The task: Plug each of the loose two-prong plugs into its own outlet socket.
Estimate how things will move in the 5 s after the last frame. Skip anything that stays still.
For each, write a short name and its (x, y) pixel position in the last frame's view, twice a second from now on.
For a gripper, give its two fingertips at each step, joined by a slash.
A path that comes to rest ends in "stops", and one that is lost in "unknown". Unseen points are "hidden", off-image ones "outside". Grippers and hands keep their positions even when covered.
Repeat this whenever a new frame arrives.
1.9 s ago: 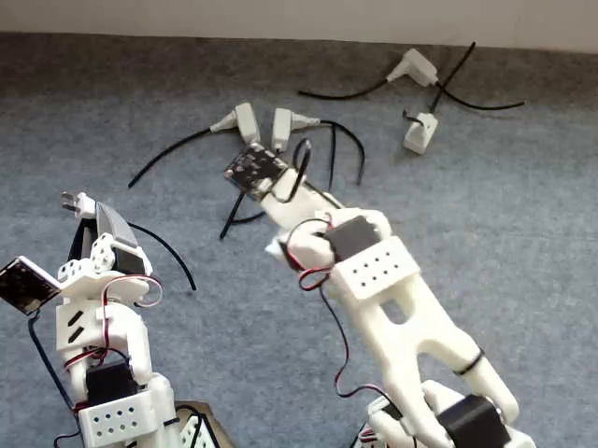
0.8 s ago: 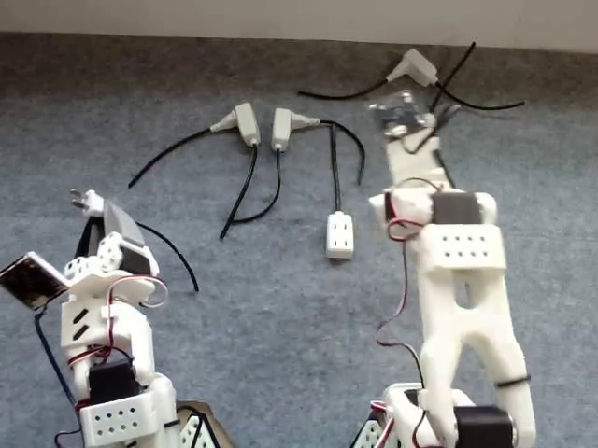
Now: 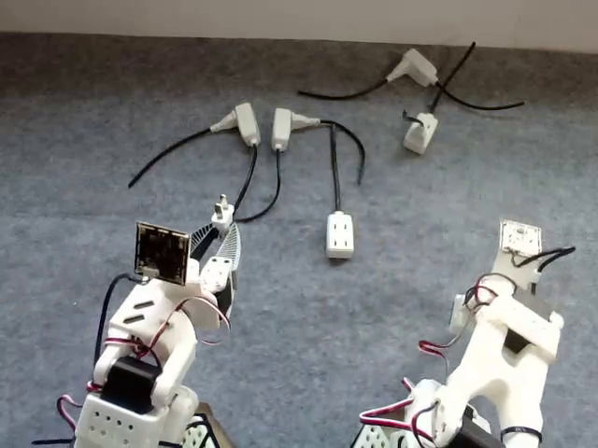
white two-prong plug with black cord: (222, 215) (176, 215) (178, 214) (178, 214) (178, 214) (178, 212) (178, 209) (178, 208) (178, 209) (187, 201) (238, 160)
white outlet socket with black cord: (340, 235) (340, 235) (340, 235) (340, 235) (335, 236) (315, 240) (270, 248) stops
left gripper: (215, 224)/(234, 222) (171, 223)/(188, 221) (172, 222)/(190, 220) (172, 222)/(190, 220) (173, 222)/(190, 220) (173, 221)/(190, 218) (172, 218)/(190, 215) (172, 217)/(190, 214) (172, 217)/(190, 214) (180, 210)/(199, 207) (229, 170)/(252, 165)
right gripper: (475, 306)/(484, 309) (424, 224)/(435, 226) (349, 220)/(368, 221) (328, 222)/(355, 223) (324, 229)/(349, 231) (305, 230)/(329, 238) (261, 237)/(285, 246) (255, 236)/(283, 245) (293, 180)/(317, 186) (440, 133)/(454, 138) (485, 103)/(495, 107)

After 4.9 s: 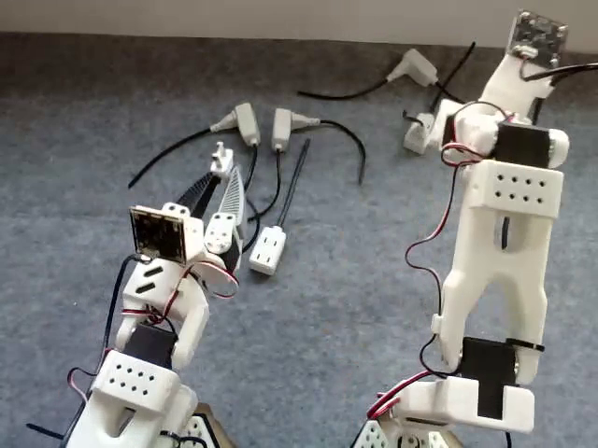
white two-prong plug with black cord: (222, 161) (302, 156) (343, 176) hidden hidden hidden (364, 214) (370, 207) hidden (252, 293) (252, 293)
left gripper: (214, 172)/(235, 166) (291, 165)/(316, 161) (330, 183)/(355, 185) (344, 198)/(367, 201) (320, 180)/(344, 188) (335, 189)/(359, 196) (356, 206)/(373, 219) (356, 201)/(369, 209) (331, 177)/(338, 183) (291, 166)/(301, 165) (275, 212)/(296, 223)
right gripper: (476, 109)/(486, 113) (523, 79)/(533, 83) (434, 26)/(445, 27) (277, 111)/(286, 119) (315, 126)/(324, 129) (344, 147)/(353, 149) (373, 141)/(380, 144) (394, 142)/(401, 143) (432, 168)/(440, 168) (509, 215)/(517, 217) (525, 277)/(533, 282)

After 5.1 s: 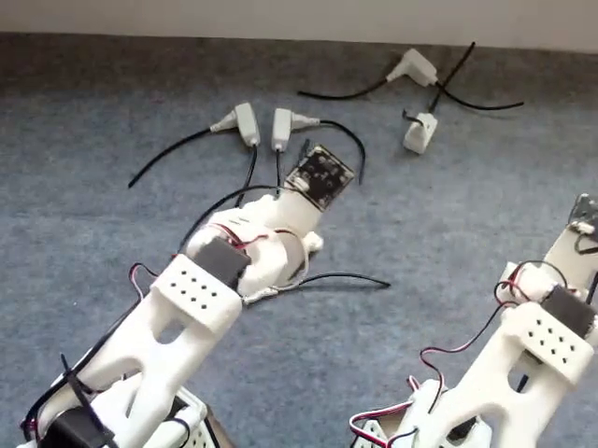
white two-prong plug with black cord: (252, 293) (252, 293) (252, 293) (252, 293) (252, 293) hidden hidden hidden (376, 159) (372, 168) (371, 182)
left gripper: (273, 224)/(297, 238) (250, 269)/(271, 304) (248, 276)/(262, 313) (250, 282)/(259, 313) (263, 267)/(269, 286) (290, 220)/(299, 234) (314, 191)/(326, 201) (336, 174)/(352, 179) (358, 158)/(378, 158) (366, 167)/(383, 160) (367, 185)/(377, 172)
right gripper: (524, 290)/(533, 295) (488, 319)/(496, 323) (479, 330)/(488, 334) (479, 330)/(488, 334) (479, 330)/(488, 334) (479, 330)/(488, 334) (471, 324)/(479, 328) (457, 314)/(465, 317) (443, 305)/(451, 306) (419, 277)/(427, 278) (392, 245)/(400, 244)

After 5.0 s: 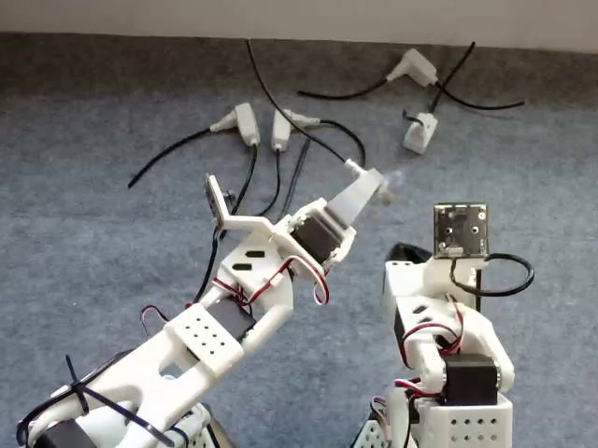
white two-prong plug with black cord: (371, 182) (384, 203) (377, 200) (377, 199) (381, 199) (378, 199) (368, 188) (356, 174) (322, 156) (270, 208) (258, 232)
left gripper: (367, 185)/(377, 172) (379, 201)/(393, 195) (375, 200)/(386, 190) (374, 200)/(385, 190) (378, 200)/(391, 190) (376, 197)/(389, 187) (366, 186)/(377, 175) (354, 173)/(365, 161) (318, 154)/(330, 140) (263, 206)/(283, 207) (250, 230)/(271, 236)
right gripper: (392, 245)/(400, 244) (389, 222)/(397, 221) (424, 209)/(433, 209) (455, 221)/(464, 222) (423, 226)/(432, 226) (423, 211)/(431, 211) (461, 221)/(469, 222) (506, 238)/(514, 241) (521, 274)/(530, 278) (481, 332)/(490, 336) (465, 346)/(474, 349)

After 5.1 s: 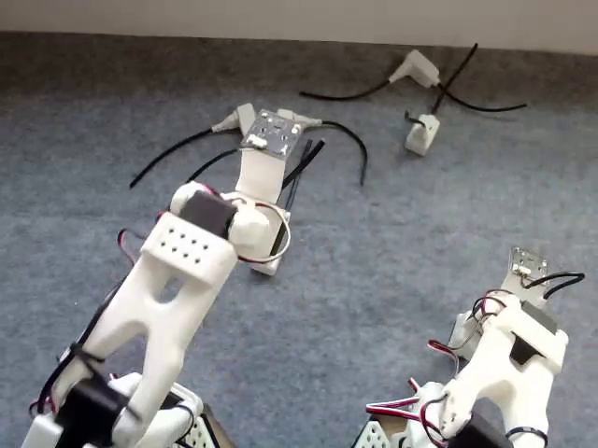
white two-prong plug with black cord: (257, 234) (262, 239) (267, 244) (268, 245) (268, 246) (268, 247) (267, 248) (267, 249) (268, 249) stops
left gripper: (249, 232)/(270, 239) (253, 237)/(274, 244) (257, 242)/(278, 248) (258, 243)/(279, 250) (258, 244)/(280, 251) (259, 245)/(280, 252) (257, 246)/(278, 253) (257, 246)/(278, 253) (259, 246)/(279, 253) (260, 249)/(282, 256) (263, 249)/(289, 259)

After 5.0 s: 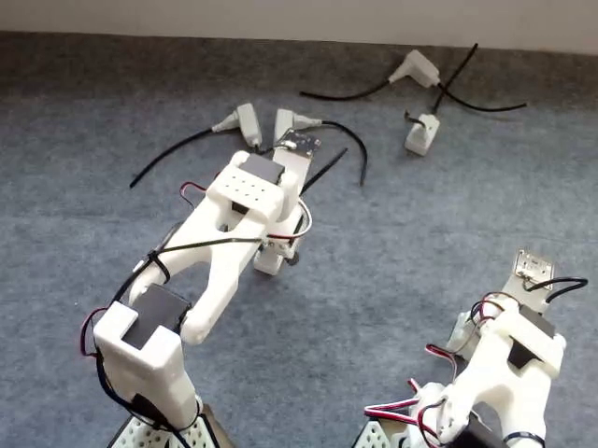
white two-prong plug with black cord: (272, 251) (267, 246) (271, 249) (291, 207) (308, 138) stops
white outlet socket with black cord: (273, 251) (271, 250) (273, 251) (294, 209) (312, 141) stops
left gripper: (263, 249)/(289, 259) (256, 242)/(279, 250) (261, 247)/(285, 256) (281, 205)/(303, 214) (299, 135)/(319, 145) (293, 132)/(314, 142) (283, 121)/(308, 131) (239, 117)/(268, 126) (168, 159)/(202, 172) (168, 207)/(195, 217) (168, 256)/(188, 261)
right gripper: (462, 347)/(470, 351) (462, 347)/(470, 351) (462, 347)/(470, 351) (462, 347)/(470, 351) (462, 347)/(470, 351) (462, 347)/(470, 351) (459, 345)/(468, 348) (459, 327)/(467, 331) (466, 293)/(475, 297) (446, 303)/(454, 306) (425, 314)/(434, 315)

